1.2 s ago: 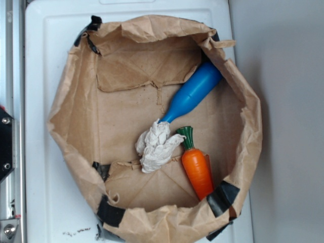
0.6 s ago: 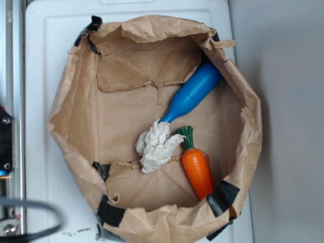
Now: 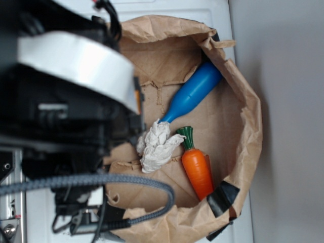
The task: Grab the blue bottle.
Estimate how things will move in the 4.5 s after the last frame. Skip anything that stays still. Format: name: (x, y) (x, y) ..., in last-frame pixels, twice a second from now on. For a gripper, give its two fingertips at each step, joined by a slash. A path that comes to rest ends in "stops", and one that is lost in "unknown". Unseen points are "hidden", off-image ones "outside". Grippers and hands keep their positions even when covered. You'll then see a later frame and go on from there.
blue plastic bottle: (192, 93) (192, 93) hidden hidden hidden (192, 93) (192, 93) (192, 93) hidden (179, 92)
crumpled white paper: (157, 146) (157, 146) (157, 146) (157, 146) (157, 146) (157, 146) (157, 146) (159, 145) (157, 140) (153, 137)
black robot gripper: (99, 175)/(101, 94) (142, 166)/(142, 87) (171, 149)/(158, 81) (180, 140)/(163, 79) (177, 137)/(161, 80) (177, 131)/(161, 79) (186, 112)/(169, 70) (192, 107)/(176, 74) (193, 107)/(179, 80) (191, 111)/(175, 78)

